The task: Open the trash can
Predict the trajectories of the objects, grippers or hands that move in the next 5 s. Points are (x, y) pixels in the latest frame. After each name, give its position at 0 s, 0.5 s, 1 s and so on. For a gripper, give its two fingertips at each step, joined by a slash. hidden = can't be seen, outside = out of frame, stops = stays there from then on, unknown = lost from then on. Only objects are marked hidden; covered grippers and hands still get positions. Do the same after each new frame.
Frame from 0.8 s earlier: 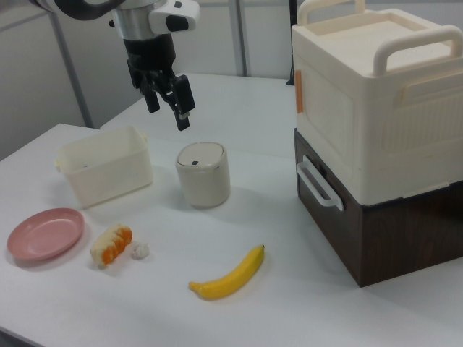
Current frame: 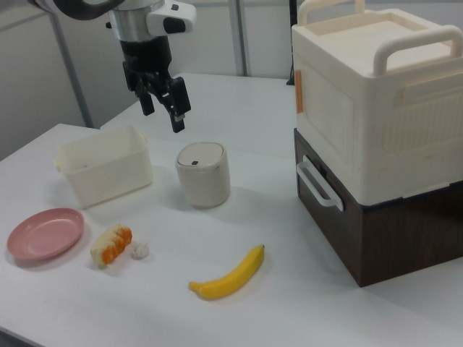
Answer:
gripper: (179, 129)/(152, 114) (179, 130)/(152, 114) (179, 131)/(153, 116) (180, 130)/(153, 115) (180, 131)/(153, 116) (180, 134)/(153, 119) (201, 133)/(180, 120) (200, 138)/(198, 136) (197, 155)/(197, 154) (199, 157)/(198, 157) (198, 159)/(198, 159)

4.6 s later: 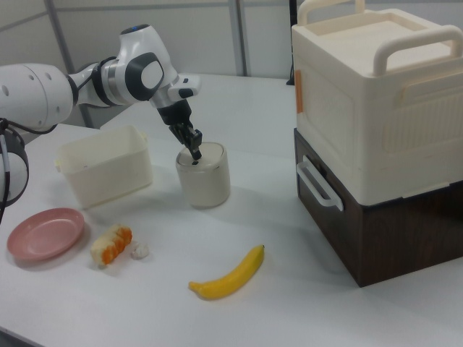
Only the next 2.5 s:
small beige lidded trash can: (203, 175) (203, 171) (203, 167) stops
gripper: (199, 157)/(199, 157) (198, 159)/(198, 159) (188, 134)/(187, 134) (174, 105)/(174, 105) (170, 95)/(170, 95) (174, 121)/(173, 120)

